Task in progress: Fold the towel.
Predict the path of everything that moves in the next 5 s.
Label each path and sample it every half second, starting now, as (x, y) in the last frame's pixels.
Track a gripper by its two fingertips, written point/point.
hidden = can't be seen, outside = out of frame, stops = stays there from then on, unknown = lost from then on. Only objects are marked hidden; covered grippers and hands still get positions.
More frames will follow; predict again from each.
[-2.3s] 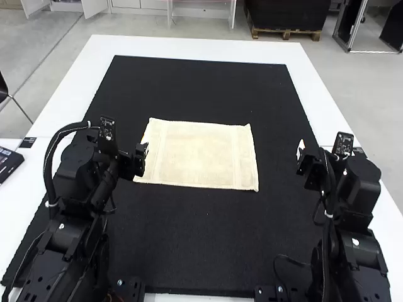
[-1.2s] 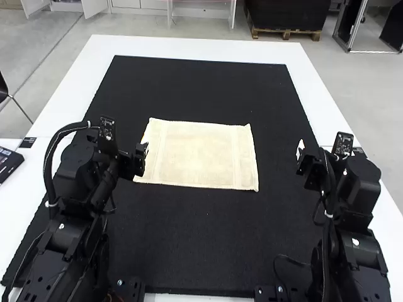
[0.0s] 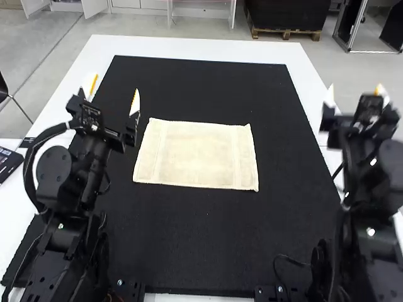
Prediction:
robot's left gripper: (97, 79)/(135, 92) (100, 40)/(135, 47) (115, 57)/(144, 57) (113, 83)/(140, 82) (133, 84)/(158, 88) (139, 99)/(162, 102) (142, 96)/(164, 99) (142, 99)/(164, 101) (143, 97)/(164, 99) (140, 122)/(161, 120) (154, 123)/(154, 122)
robot's right gripper: (335, 87)/(380, 84) (341, 41)/(383, 41) (313, 94)/(345, 91) (277, 99)/(302, 93) (263, 112)/(286, 109) (250, 112)/(270, 109) (242, 129)/(261, 128) (238, 116)/(256, 115) (241, 124)/(252, 124) (244, 125)/(251, 125) (246, 125)/(248, 125)

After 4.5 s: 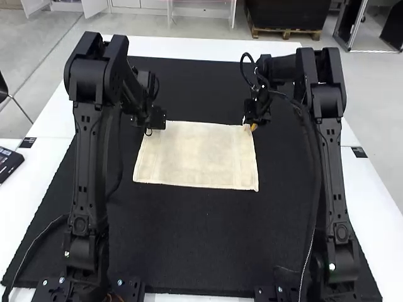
cream towel: (197, 154) (197, 154) (197, 154) (197, 153) (197, 154) (197, 160) (196, 166) (196, 170) (196, 173) stops
robot's left gripper: (140, 122)/(161, 120) (154, 123)/(154, 122) (155, 122)/(155, 122) (156, 115)/(156, 115) (150, 116)/(150, 116) (145, 132)/(145, 132) (141, 138)/(141, 138) (133, 146)/(133, 146) (123, 153)/(148, 160) (122, 150)/(148, 157) (119, 148)/(146, 155)
robot's right gripper: (244, 125)/(251, 125) (246, 125)/(248, 125) (248, 127)/(248, 127) (251, 125)/(251, 125) (253, 123)/(253, 123) (258, 144)/(258, 144) (260, 164)/(260, 164) (257, 175)/(257, 175) (256, 178)/(266, 183) (251, 167)/(270, 176) (248, 168)/(266, 178)

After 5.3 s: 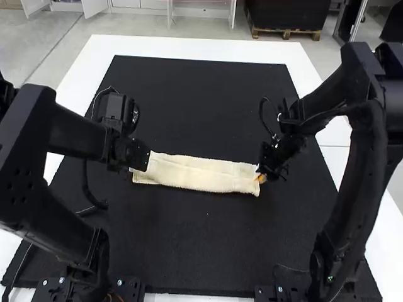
cream towel: (196, 174) (195, 174) (195, 174) (194, 171) (189, 170) (183, 168) (177, 166) (172, 165) (166, 166) (164, 164) (161, 164)
robot's left gripper: (118, 147)/(145, 153) (114, 148)/(141, 153) (114, 149)/(142, 154) (115, 144)/(142, 148) (115, 142)/(143, 145) (116, 141)/(143, 144) (109, 141)/(137, 141) (92, 136)/(121, 133) (88, 137)/(118, 132) stops
robot's right gripper: (255, 174)/(259, 176) (252, 174)/(258, 177) (252, 178)/(252, 178) (253, 172)/(253, 172) (235, 154)/(235, 154) (218, 142)/(218, 142) (194, 136)/(194, 136) (181, 135)/(181, 135) (165, 143)/(165, 143) (157, 132)/(157, 132) (148, 140)/(148, 140)

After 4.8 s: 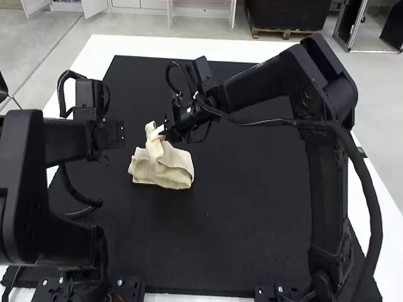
robot's left gripper: (87, 135)/(117, 129) (86, 133)/(116, 127) (87, 132)/(117, 126) (87, 132)/(117, 126) (86, 124)/(116, 118) (91, 120)/(121, 114) (97, 133)/(127, 133) (112, 150)/(139, 155) (115, 141)/(141, 144) (105, 77)/(138, 77) (89, 63)/(127, 67)
robot's right gripper: (151, 136)/(151, 136) (144, 146)/(144, 146) (148, 137)/(149, 138) (142, 134)/(159, 141) (152, 142)/(170, 146) (168, 118)/(186, 124) (160, 126)/(178, 132) (170, 111)/(187, 118) (179, 91)/(196, 100) (210, 70)/(228, 80) (257, 57)/(279, 66)

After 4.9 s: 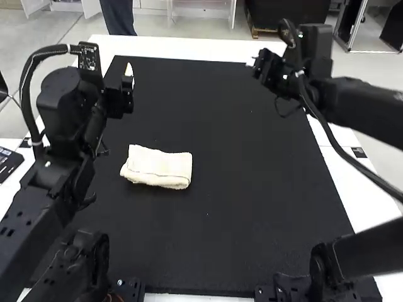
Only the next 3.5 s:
robot's left gripper: (90, 65)/(128, 67) (83, 58)/(123, 63) (77, 57)/(119, 63) (89, 60)/(131, 73) (113, 93)/(146, 106) (119, 114)/(150, 125) (120, 120)/(150, 126) (120, 125)/(150, 131)
robot's right gripper: (249, 59)/(271, 68) (281, 65)/(308, 70) (304, 76)/(339, 75) (300, 89)/(337, 81) (289, 106)/(321, 98) (267, 131)/(292, 112) (276, 131)/(305, 119) (295, 132)/(327, 133)

